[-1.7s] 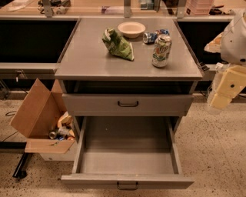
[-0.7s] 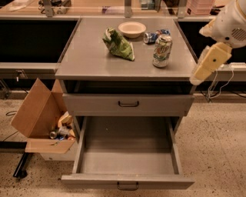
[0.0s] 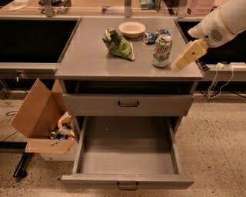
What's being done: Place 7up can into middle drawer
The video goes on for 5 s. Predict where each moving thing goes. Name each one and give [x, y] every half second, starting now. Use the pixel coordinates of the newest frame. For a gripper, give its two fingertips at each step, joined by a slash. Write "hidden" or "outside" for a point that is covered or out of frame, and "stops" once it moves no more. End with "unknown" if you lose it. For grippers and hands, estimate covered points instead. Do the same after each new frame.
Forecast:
white and green 7up can: [162, 51] [162, 51] [162, 51] [162, 51] [162, 51] [161, 50] [160, 48] [159, 49] [158, 54] [157, 59] [162, 77]
robot gripper with yellow fingers: [173, 68]/[176, 57] [169, 62]/[172, 51] [167, 58]/[170, 47] [166, 55]/[169, 45] [165, 53]/[168, 43] [160, 50]/[164, 42] [156, 48]/[160, 40] [154, 48]/[157, 40] [154, 54]/[157, 43] [153, 59]/[157, 46] [159, 79]/[161, 64]

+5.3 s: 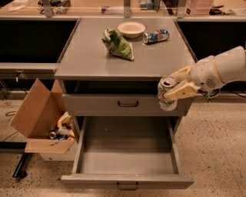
white and green 7up can: [168, 94] [166, 102] [163, 124] [159, 143] [156, 153] [154, 152] [149, 149] [144, 150] [140, 152] stops
robot gripper with yellow fingers: [164, 97]/[165, 80] [163, 105]/[163, 88] [160, 127]/[160, 111] [156, 146]/[155, 131] [153, 156]/[152, 142] [151, 155]/[150, 141] [146, 152]/[145, 139] [142, 153]/[142, 140] [139, 155]/[139, 141] [138, 157]/[139, 143] [138, 158]/[140, 144]

